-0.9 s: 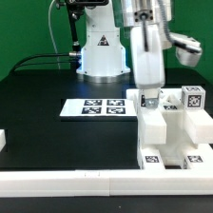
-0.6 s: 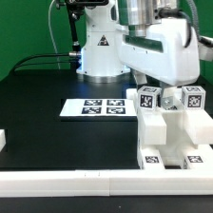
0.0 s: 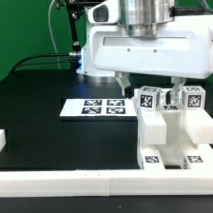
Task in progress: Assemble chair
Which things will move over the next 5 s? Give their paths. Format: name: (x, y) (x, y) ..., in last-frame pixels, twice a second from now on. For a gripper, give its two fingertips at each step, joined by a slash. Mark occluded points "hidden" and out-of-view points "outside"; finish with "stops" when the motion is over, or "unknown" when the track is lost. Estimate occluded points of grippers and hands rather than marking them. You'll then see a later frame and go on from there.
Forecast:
gripper: (133, 97)/(168, 103) (143, 99)/(158, 102) (147, 99)/(154, 103) (151, 99)/(150, 104) (154, 99)/(148, 105) (153, 96)/(149, 109) (141, 97)/(160, 108) (135, 99)/(165, 106) (147, 100)/(154, 104) (150, 100)/(149, 105) (151, 99)/(147, 104)

